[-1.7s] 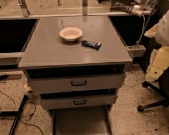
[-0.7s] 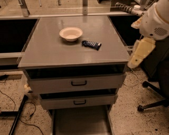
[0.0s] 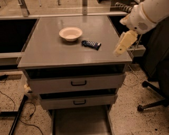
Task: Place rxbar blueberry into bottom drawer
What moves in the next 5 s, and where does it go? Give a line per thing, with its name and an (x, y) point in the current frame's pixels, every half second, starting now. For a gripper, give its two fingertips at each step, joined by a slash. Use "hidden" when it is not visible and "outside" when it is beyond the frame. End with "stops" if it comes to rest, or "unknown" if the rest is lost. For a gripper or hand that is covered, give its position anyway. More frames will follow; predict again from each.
robot gripper with yellow fingers: (115, 54)/(120, 21) (110, 55)/(116, 24) (108, 56)/(114, 25) (106, 57)/(112, 27) (102, 57)/(110, 29) (98, 55)/(107, 30) (95, 52)/(104, 30) (92, 50)/(102, 31) (91, 50)/(101, 30) (90, 50)/(100, 31) (90, 50)/(99, 31)

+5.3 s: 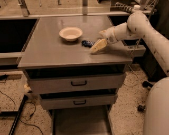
blue rxbar blueberry snack bar: (91, 45) (91, 45) (91, 44) (91, 43) (92, 43) (95, 39) (99, 36) (104, 44) (107, 59) (107, 76) (108, 97)
robot gripper with yellow fingers: (90, 50)/(99, 33) (90, 48)/(96, 36) (90, 46)/(93, 39) (90, 45)/(93, 40) (91, 44)/(93, 39) (94, 41)/(97, 35) (98, 38)/(101, 31) (103, 46)/(106, 38) (106, 62)/(109, 53) (106, 80)/(110, 70) (106, 102)/(110, 92)

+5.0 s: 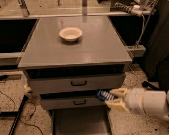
blue rxbar blueberry snack bar: (108, 97) (108, 104) (104, 108) (98, 111) (98, 112) (97, 112) (95, 113) (94, 115) (92, 116) (93, 115) (93, 114)
robot gripper with yellow fingers: (106, 102)/(110, 92) (106, 109)/(110, 99) (103, 114)/(106, 103) (97, 117)/(99, 105) (97, 117)/(98, 106) (96, 117)/(97, 106) (94, 119)/(95, 108) (92, 119)/(93, 110) (91, 120)/(92, 111) (91, 119)/(92, 111) (92, 118)/(93, 110)

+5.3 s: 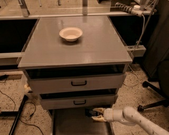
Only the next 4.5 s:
blue rxbar blueberry snack bar: (93, 113) (91, 115) (90, 117) (89, 119) (89, 120) (87, 123) (86, 125) (86, 125) stops
robot gripper with yellow fingers: (92, 118)/(93, 110) (90, 119)/(91, 112) (89, 121)/(90, 113) (88, 122)/(90, 115) (88, 123)/(89, 117) (86, 126)/(88, 119) (85, 128)/(87, 121) (85, 129)/(87, 120) stops

